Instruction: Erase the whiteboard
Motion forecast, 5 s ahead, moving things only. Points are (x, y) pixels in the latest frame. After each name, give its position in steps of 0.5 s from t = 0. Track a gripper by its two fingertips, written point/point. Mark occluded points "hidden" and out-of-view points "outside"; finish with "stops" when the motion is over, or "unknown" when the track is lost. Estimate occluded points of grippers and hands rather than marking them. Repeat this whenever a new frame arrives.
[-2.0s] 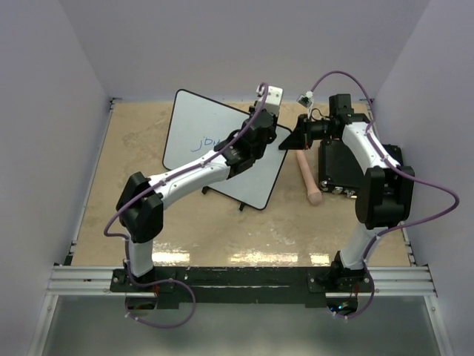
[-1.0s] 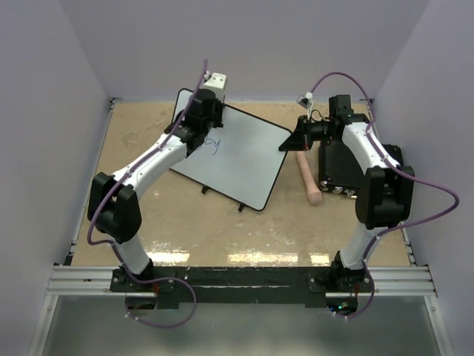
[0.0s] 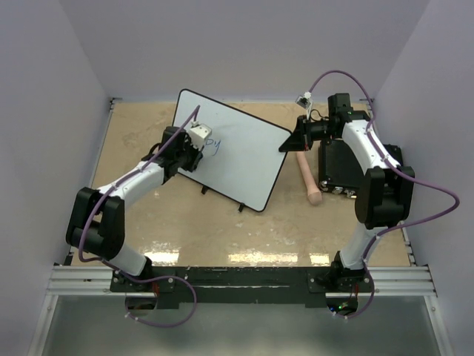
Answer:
blue bone-shaped eraser: hidden hidden hidden hidden hidden hidden hidden hidden hidden (203, 151) (208, 130)
robot's left gripper: (193, 158)/(196, 160) (188, 150)/(192, 153) (190, 138)/(194, 140) (197, 154)/(201, 157) (206, 123)/(210, 126) (204, 154)/(208, 157) (216, 122)/(220, 125) (209, 156)/(213, 159) (218, 113)/(222, 116) (205, 153)/(209, 156) (193, 108)/(197, 110)

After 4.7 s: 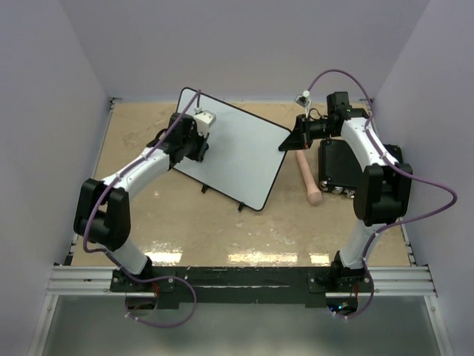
blue bone-shaped eraser: (203, 151) (210, 119) (261, 134) hidden hidden hidden hidden hidden (253, 183) hidden hidden
robot's left gripper: (199, 148)/(202, 151) (197, 107)/(201, 108) (272, 143)/(276, 146) (237, 125)/(241, 128) (192, 129)/(196, 131) (262, 159)/(265, 163) (173, 119)/(177, 121) (248, 174)/(251, 178) (199, 154)/(203, 156) (209, 161)/(213, 164) (256, 189)/(258, 193)

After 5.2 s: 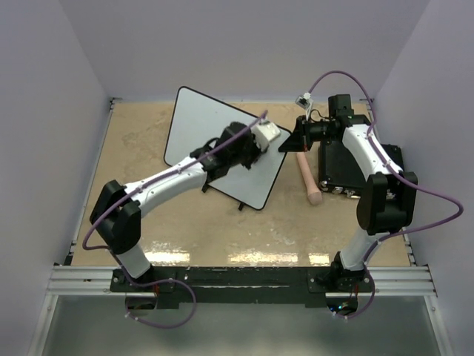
blue bone-shaped eraser: hidden hidden hidden (184, 129) (194, 144) (185, 160) (166, 179) (156, 200) (156, 210) (156, 216) (156, 216)
robot's left gripper: (255, 149)/(258, 153) (173, 109)/(177, 110) (172, 156)/(175, 158) (175, 99)/(179, 101) (200, 147)/(203, 150) (184, 154)/(186, 158) (162, 172)/(164, 175) (155, 198)/(157, 202) (148, 200)/(153, 210) (150, 198)/(155, 210) (136, 138)/(153, 154)
robot's right gripper: (279, 149)/(280, 149) (279, 150)/(280, 150) (279, 150)/(280, 150) (279, 150)/(279, 150) (279, 150)/(280, 149) (279, 149)/(284, 143) (305, 118)/(323, 108) (242, 122)/(253, 109) (196, 176)/(201, 173) (169, 196)/(171, 194) (191, 150)/(194, 148)

